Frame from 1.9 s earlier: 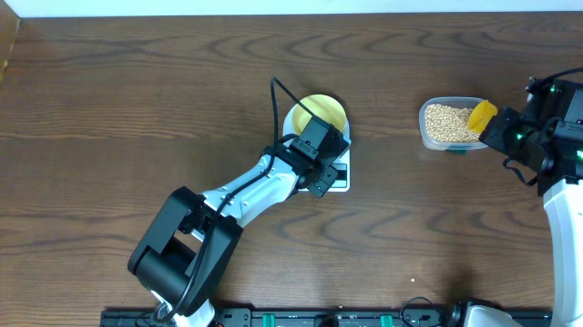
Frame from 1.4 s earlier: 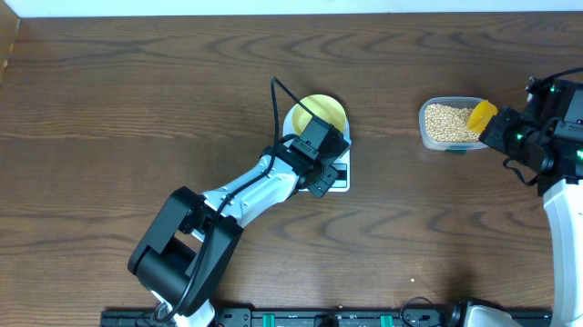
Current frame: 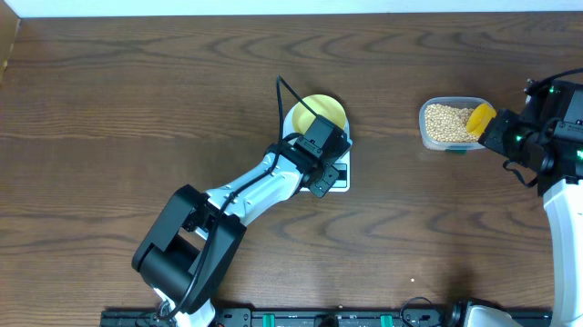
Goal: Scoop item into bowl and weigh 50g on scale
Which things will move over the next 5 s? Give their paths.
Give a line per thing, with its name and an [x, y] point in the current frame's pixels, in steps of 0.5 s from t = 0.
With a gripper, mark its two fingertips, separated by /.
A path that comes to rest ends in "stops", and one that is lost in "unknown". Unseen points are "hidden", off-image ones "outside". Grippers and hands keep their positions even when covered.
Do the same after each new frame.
yellow plastic scoop: [483, 123] [483, 124] [483, 124] [483, 124] [483, 124] [483, 126] [483, 126] [487, 126] [490, 122] [492, 118] [494, 114]
robot's left gripper: [319, 174]/[320, 175] [319, 174]/[320, 175] [319, 174]/[320, 175] [312, 177]/[314, 179] [308, 153]/[328, 166] [242, 132]/[284, 143] [208, 140]/[250, 142] [201, 139]/[245, 141] [223, 157]/[262, 163] [251, 159]/[283, 176] [264, 165]/[295, 190]
robot's right gripper: [490, 127]/[490, 127] [490, 128]/[490, 128] [489, 129]/[489, 129] [489, 129]/[489, 129] [489, 129]/[489, 129] [489, 131]/[489, 131] [489, 131]/[489, 131] [493, 132]/[493, 132] [499, 117]/[499, 117] [501, 113]/[501, 113] [499, 121]/[499, 121]

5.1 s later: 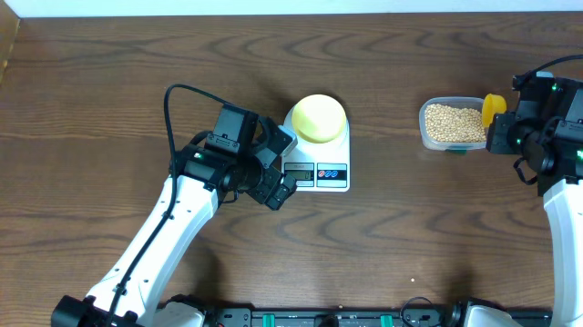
yellow plastic scoop: [495, 114] [493, 119] [489, 123] [482, 123] [474, 122] [467, 120] [465, 121] stops
robot's right gripper: [499, 121]/[499, 121] [498, 126]/[498, 126] [497, 127]/[497, 127] [486, 126]/[486, 126] [475, 125]/[475, 125] [466, 126]/[466, 126] [467, 129]/[467, 129] [470, 134]/[470, 134] stops

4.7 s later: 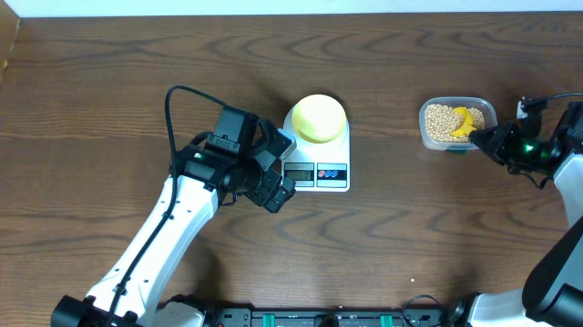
yellow plastic scoop: [463, 124] [461, 122] [465, 122] [470, 119] [476, 116] [472, 112] [458, 107] [410, 88] [367, 83] [344, 85] [336, 89]
robot's right gripper: [472, 135]/[472, 135] [470, 134]/[470, 134] [478, 134]/[478, 134] [486, 132]/[486, 132] [495, 131]/[495, 131] [493, 127]/[493, 127] [479, 123]/[479, 123] [432, 99]/[432, 99] [385, 95]/[385, 95] [363, 98]/[363, 98] [357, 104]/[357, 104]

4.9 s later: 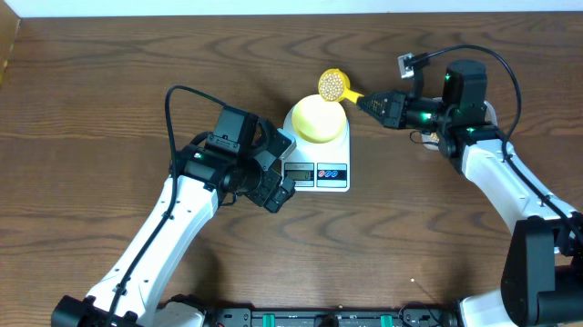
yellow plastic scoop: [338, 87] [327, 95] [329, 100] [331, 103] [333, 103] [334, 102] [327, 106] [323, 103] [329, 102] stops
robot's right gripper: [359, 101]/[359, 101] [348, 108]/[348, 108] [350, 111]/[350, 111] [354, 114]/[354, 114] [354, 114]/[354, 114] [354, 113]/[354, 113] [349, 116]/[349, 116] [345, 115]/[345, 115] [351, 118]/[351, 118] [353, 115]/[353, 115] [354, 114]/[354, 114]

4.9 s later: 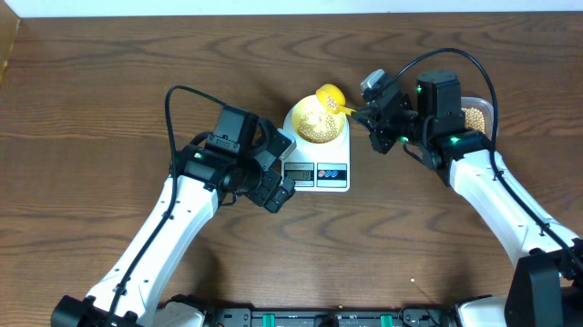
yellow plastic scoop: [334, 101] [330, 101] [328, 97] [345, 77] [362, 57] [395, 67] [437, 98] [461, 117] [456, 118] [451, 120] [449, 120]
robot's right gripper: [354, 114]/[354, 114] [352, 114]/[352, 114] [349, 112]/[349, 112] [346, 113]/[346, 113] [358, 83]/[358, 83] [454, 78]/[454, 78] [466, 118]/[466, 118] [474, 131]/[474, 131] [460, 133]/[460, 133] [452, 130]/[452, 130] [451, 132]/[451, 132]

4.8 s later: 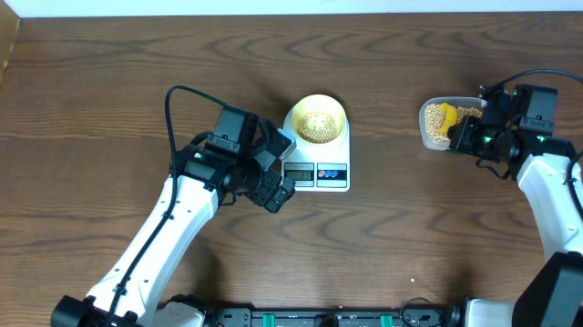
yellow plastic scoop: [448, 120] [449, 121] [451, 119] [465, 117] [465, 106] [433, 81] [381, 76] [343, 79] [334, 80] [329, 94] [332, 100]
robot's right gripper: [450, 131]/[450, 131] [457, 131]/[457, 131] [462, 129]/[462, 129] [479, 128]/[479, 128] [483, 119]/[483, 119] [451, 96]/[451, 96] [397, 89]/[397, 89] [364, 95]/[364, 95] [353, 97]/[353, 97] [348, 109]/[348, 109] [350, 114]/[350, 114]

